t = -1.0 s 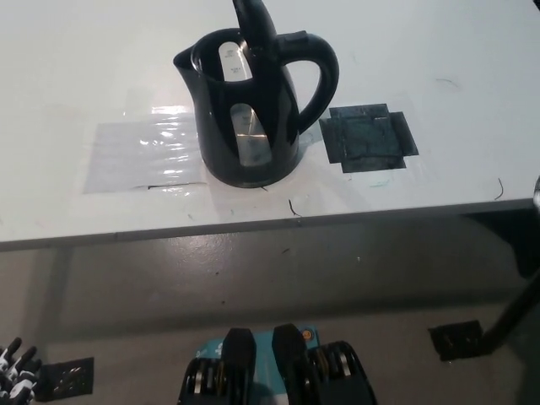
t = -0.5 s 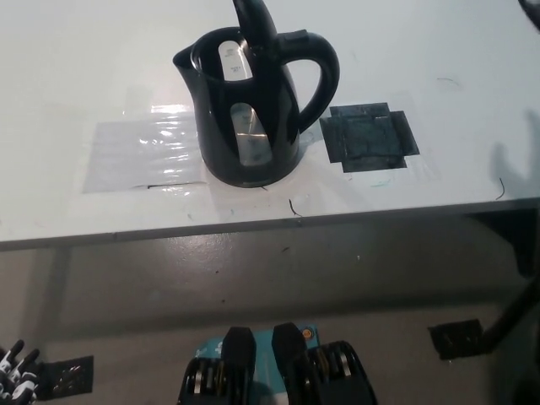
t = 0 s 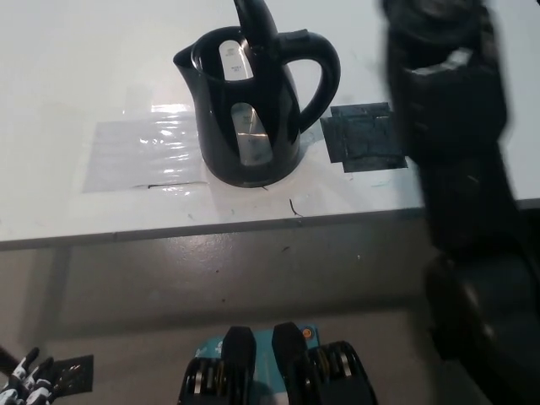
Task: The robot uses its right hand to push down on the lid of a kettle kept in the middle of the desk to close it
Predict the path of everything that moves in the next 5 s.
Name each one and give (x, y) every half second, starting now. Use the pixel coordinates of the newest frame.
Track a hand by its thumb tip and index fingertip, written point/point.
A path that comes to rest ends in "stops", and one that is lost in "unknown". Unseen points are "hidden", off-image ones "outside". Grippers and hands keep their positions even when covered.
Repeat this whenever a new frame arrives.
black kettle lid: (255, 19) (255, 19) (254, 19) (246, 22) (230, 40) (224, 44) (235, 42) (237, 46) (234, 49) stops
left robot hand: (55, 372)/(36, 350) (65, 374)/(46, 349) (68, 373)/(49, 349) (75, 374)/(55, 346) (93, 375)/(72, 335) (116, 361)/(97, 319) (124, 355)/(107, 313) (122, 353)/(104, 310) (117, 355)/(99, 312) (111, 360)/(93, 318) (110, 363)/(91, 321)
right robot hand: outside outside outside outside (187, 0)/(224, 0) (165, 1)/(196, 1) (125, 8)/(142, 4) (144, 13)/(176, 0) (177, 8)/(212, 0) (188, 2)/(228, 0) (245, 40)/(288, 0)

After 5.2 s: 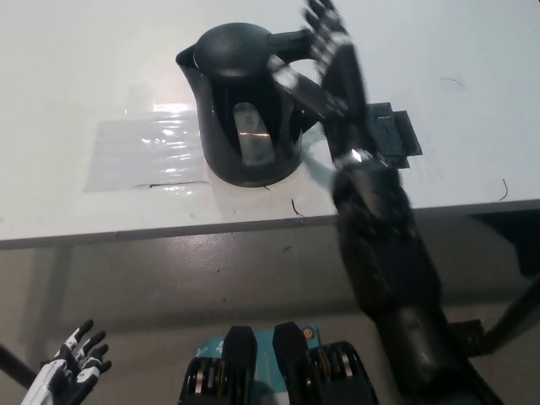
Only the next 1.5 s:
left robot hand: (110, 364)/(91, 321) (103, 363)/(85, 321) (85, 342)/(65, 300) (84, 334)/(63, 292)
right robot hand: (272, 58)/(315, 0) (460, 179)/(501, 128) outside outside

